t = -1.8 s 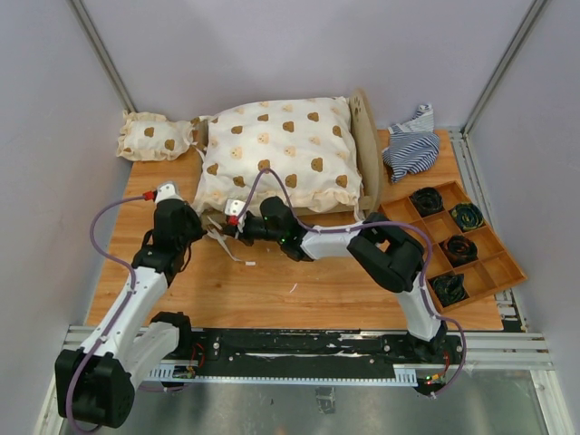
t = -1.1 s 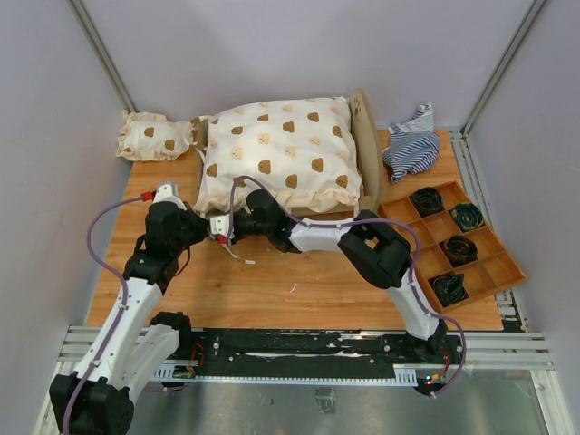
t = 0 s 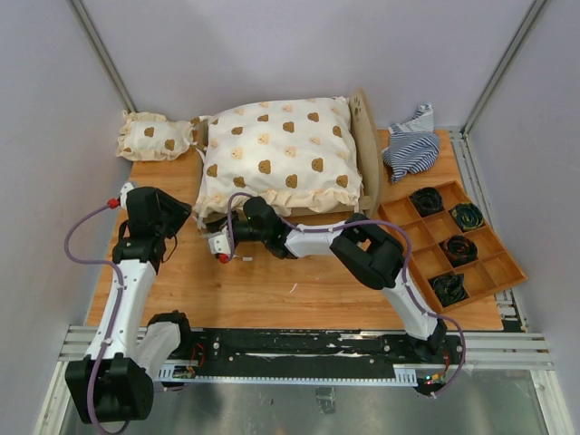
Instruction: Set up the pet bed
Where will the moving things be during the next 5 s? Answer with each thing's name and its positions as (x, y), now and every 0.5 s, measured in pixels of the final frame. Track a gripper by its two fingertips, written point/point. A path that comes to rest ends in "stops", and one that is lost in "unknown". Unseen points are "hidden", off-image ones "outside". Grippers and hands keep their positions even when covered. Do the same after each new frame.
robot's left gripper: (179, 218)/(188, 205) (190, 217)/(195, 209) (186, 216)/(189, 213) (186, 218)/(187, 218) (186, 212)/(186, 212) (180, 202)/(180, 201) (158, 177)/(158, 177) (139, 181)/(139, 181) (133, 219)/(146, 200) (195, 198)/(213, 191) (225, 198)/(244, 196)
robot's right gripper: (206, 228)/(206, 228) (205, 226)/(205, 225) (203, 224)/(203, 224) (212, 237)/(212, 226) (212, 255)/(218, 238) (219, 244)/(219, 244) (236, 236)/(237, 236) (236, 236)/(236, 236) (249, 244)/(260, 231) (323, 223)/(337, 212) (353, 227)/(367, 217)

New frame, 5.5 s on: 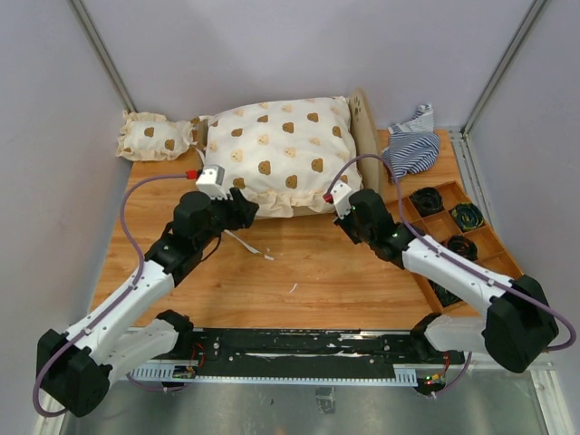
bear-print mattress cushion: (279, 158) (279, 158) (279, 158) (277, 161) (274, 166) (271, 172) stops
wooden pet bed frame: (288, 161) (288, 161) (288, 161) (286, 165) (283, 171) (279, 177) stops
robot's left gripper: (241, 204)/(258, 204) (273, 217)/(289, 221) (246, 193)/(269, 193) (257, 210)/(277, 212) (297, 230)/(315, 237) (326, 238)/(344, 244) (338, 230)/(339, 230) (342, 230)/(345, 231) (323, 225)/(337, 227) (306, 234)/(319, 237) (318, 242)/(333, 249)
robot's right gripper: (349, 223)/(349, 223) (337, 216)/(342, 212) (361, 207)/(381, 199) (375, 187)/(379, 186) (363, 214)/(365, 213) (369, 226)/(385, 220) (358, 244)/(369, 236) (339, 250)/(349, 238) (338, 253)/(350, 242) (347, 243)/(348, 243) (357, 219)/(357, 218)

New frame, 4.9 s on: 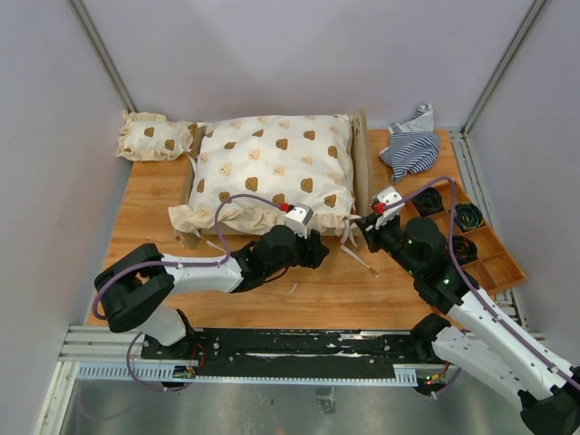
robot's left gripper: (315, 243)/(329, 249) (328, 239)/(344, 247) (339, 238)/(339, 238) (331, 233)/(331, 233) (330, 232)/(330, 232) (329, 229)/(329, 230) (328, 228)/(328, 229) (325, 226)/(325, 226) (325, 225)/(325, 225) (323, 224)/(327, 224) (313, 224)/(325, 226)
robot's right gripper: (357, 218)/(357, 218) (358, 214)/(358, 214) (358, 212)/(358, 212) (357, 195)/(357, 195) (352, 188)/(352, 187) (350, 186)/(350, 185) (351, 184)/(351, 184) (345, 182)/(345, 181) (346, 176)/(346, 176) (355, 196)/(355, 196) (354, 215)/(364, 206)

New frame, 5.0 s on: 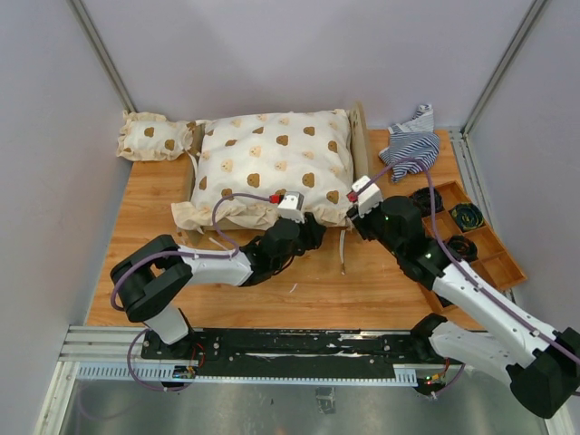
bear-print mattress cushion: (271, 169) (271, 167) (270, 161) (269, 160) (269, 160) (269, 160) (270, 156) stops
wooden pet bed frame: (277, 174) (277, 171) (276, 165) (275, 165) (275, 165) (275, 165) (277, 161) stops
robot's left gripper: (312, 224)/(325, 226) (308, 219)/(318, 220) (306, 211)/(318, 212) (324, 237)/(336, 239) (335, 249)/(350, 251) (317, 250)/(317, 250) (302, 222)/(302, 222) (299, 217)/(299, 217) (295, 210)/(295, 210) (291, 220)/(291, 220) (289, 224)/(289, 224)
robot's right gripper: (354, 215)/(364, 207) (357, 229)/(363, 226) (357, 220)/(363, 218) (350, 229)/(357, 228) (373, 224)/(383, 224) (354, 231)/(363, 229) (348, 218)/(359, 213) (345, 210)/(356, 210) (354, 203)/(369, 203) (360, 173)/(380, 171) (362, 181)/(375, 178)

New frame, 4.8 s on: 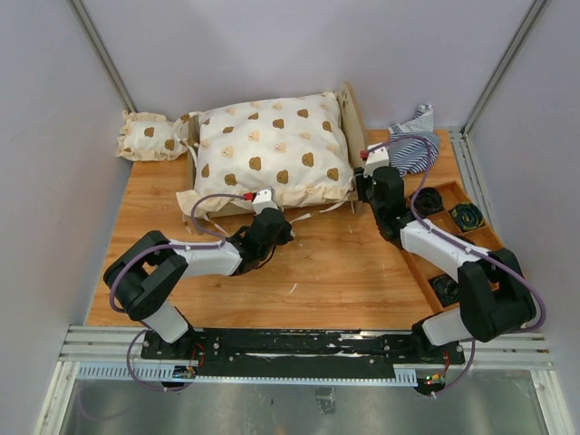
robot's left gripper: (289, 224)/(289, 224) (291, 223)/(291, 223) (295, 217)/(295, 217) (300, 214)/(300, 214) (301, 215)/(301, 215) (305, 210)/(305, 210) (305, 209)/(305, 209) (303, 213)/(303, 213) (310, 237)/(310, 237) (322, 253)/(332, 254) (338, 223)/(352, 223)
robot's right gripper: (363, 179)/(375, 176) (363, 202)/(375, 200) (346, 212)/(354, 211) (348, 204)/(358, 204) (352, 204)/(357, 205) (345, 214)/(354, 215) (347, 210)/(354, 211) (355, 213)/(355, 213) (356, 235)/(357, 235) (353, 244)/(353, 243) (344, 239)/(345, 239)

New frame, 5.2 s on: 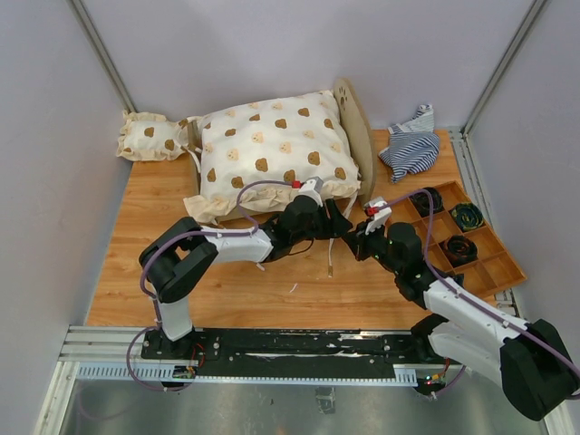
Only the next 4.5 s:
robot's left gripper: (338, 225)/(352, 225) (341, 221)/(341, 221) (333, 212)/(333, 212) (332, 210)/(332, 210) (329, 211)/(330, 211) (326, 213)/(327, 213) stops
robot's right gripper: (343, 235)/(343, 235) (337, 238)/(344, 229) (337, 252)/(335, 241) (327, 247)/(320, 241) (327, 247)/(326, 246) (333, 239)/(333, 238) (358, 214)/(358, 214) (367, 219)/(368, 219) (369, 207)/(370, 207) (361, 203)/(362, 202)

